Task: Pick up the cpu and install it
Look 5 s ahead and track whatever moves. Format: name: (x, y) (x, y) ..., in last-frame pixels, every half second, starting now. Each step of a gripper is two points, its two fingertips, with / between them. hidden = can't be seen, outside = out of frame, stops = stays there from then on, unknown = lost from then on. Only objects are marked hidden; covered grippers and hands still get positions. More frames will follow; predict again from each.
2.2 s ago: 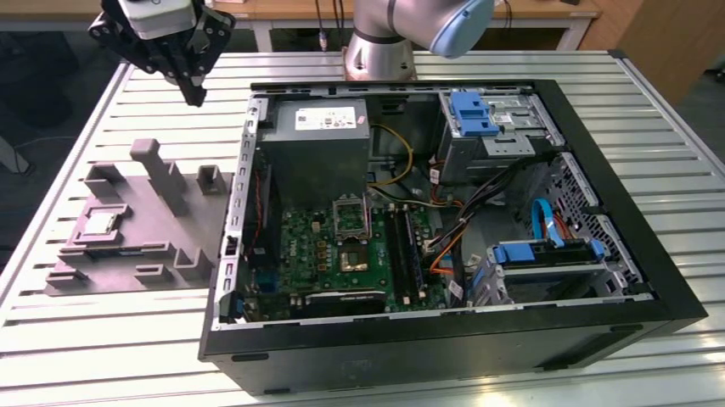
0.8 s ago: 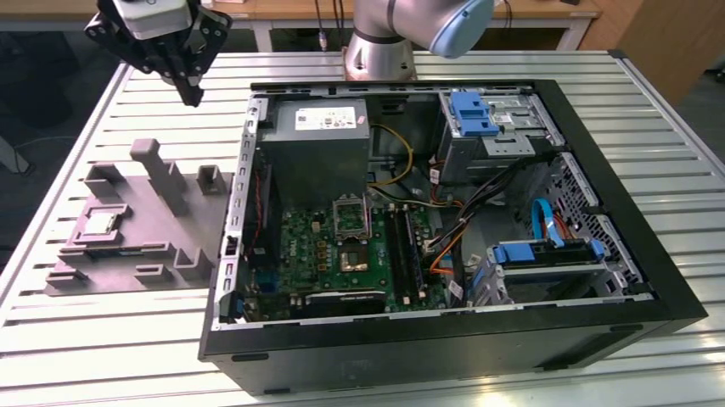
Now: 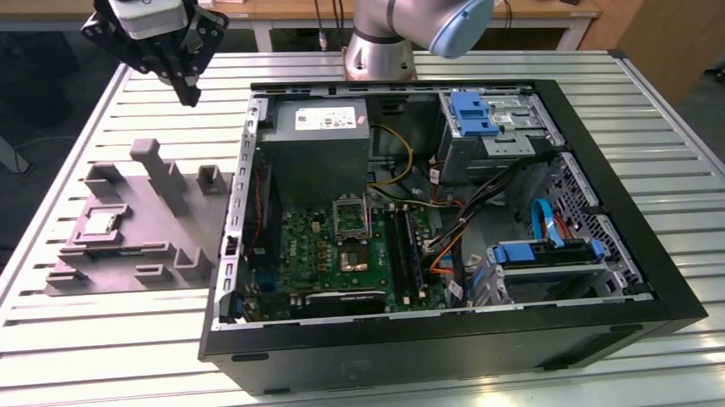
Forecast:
gripper: (193, 108)/(192, 108) (190, 108)/(189, 108) (188, 108)/(187, 108) (187, 108)/(186, 108) (185, 108)/(185, 108) (184, 108)/(183, 108) (182, 109)/(182, 109) stops

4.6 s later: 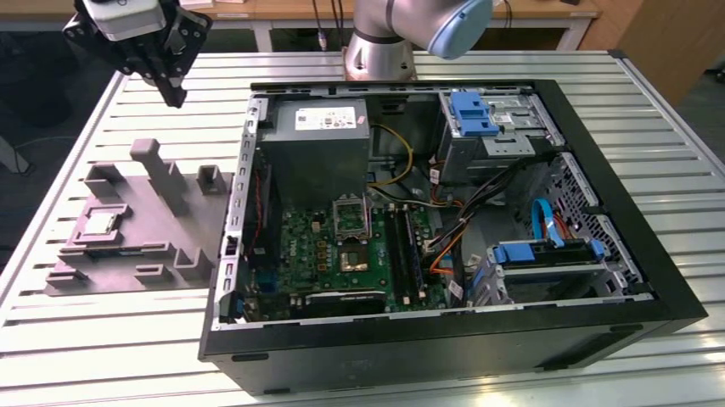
gripper: (179, 109)/(178, 109) (176, 109)/(175, 109) (171, 110)/(171, 110) (169, 110)/(169, 110) (168, 110)/(167, 110) (166, 110)/(165, 110) (164, 111)/(163, 111) (162, 111)/(162, 111) stops

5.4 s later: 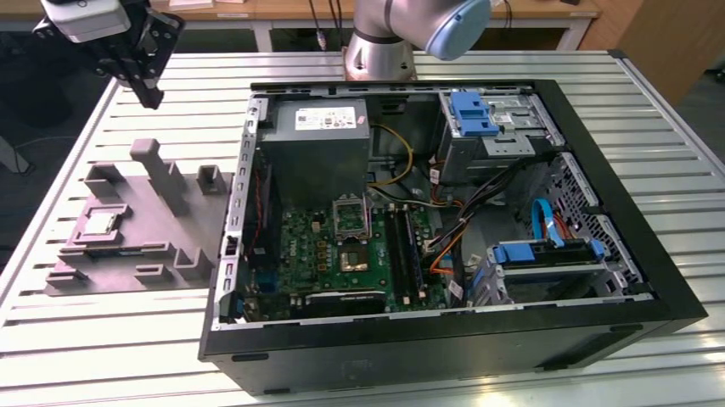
gripper: (155, 111)/(154, 111) (153, 111)/(153, 111) (153, 111)/(152, 111) (153, 111)/(152, 111) (148, 112)/(148, 112) (136, 113)/(135, 113) (126, 115)/(125, 115) (125, 115)/(124, 115) stops

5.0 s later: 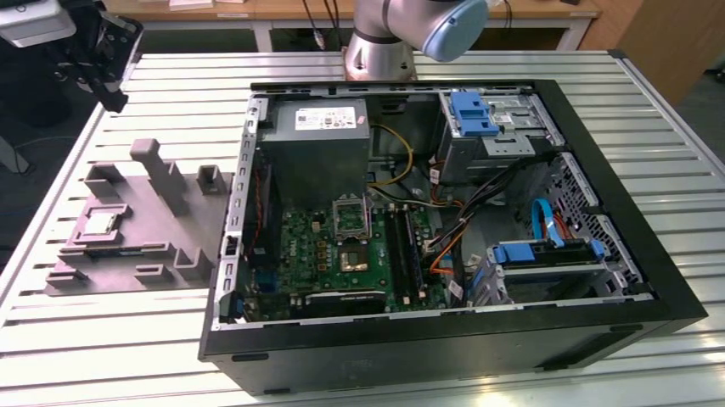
gripper: (119, 115)/(118, 115) (117, 115)/(116, 115) (115, 116)/(114, 116) (113, 116)/(112, 116) (108, 116)/(107, 116) (100, 117)/(99, 117) (89, 118)/(89, 118) (79, 119)/(79, 119) (75, 120)/(74, 120) (63, 121)/(62, 121) (48, 122)/(47, 122)

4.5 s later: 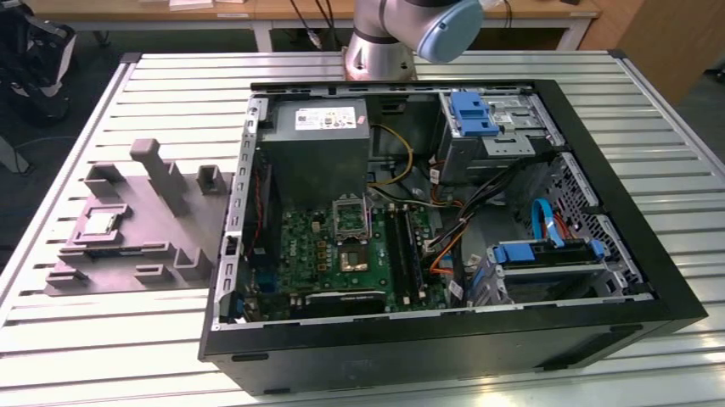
gripper: (63, 121)/(62, 121) (48, 122)/(47, 122) (33, 123)/(32, 123) (19, 123)/(19, 123) (17, 123)/(17, 123) (17, 123)/(16, 123) (17, 123)/(16, 123) (26, 123)/(6, 124) (33, 122)/outside (38, 120)/outside (40, 121)/outside

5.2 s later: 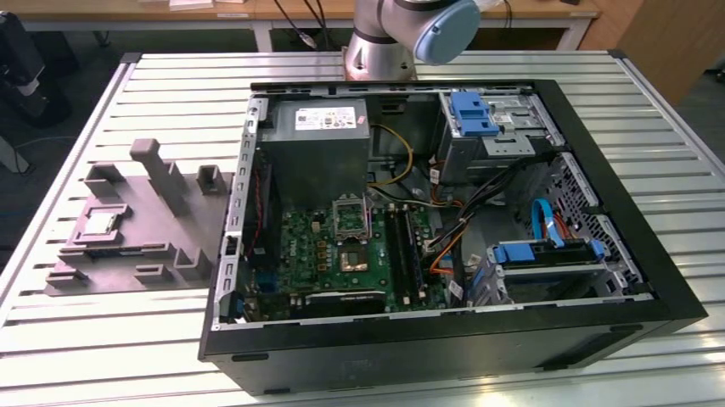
gripper: (40, 121)/outside (42, 118)/outside (45, 118)/outside (49, 124)/outside (52, 131)/outside (54, 136)/outside (55, 139)/(1, 141) (56, 140)/(2, 142) stops

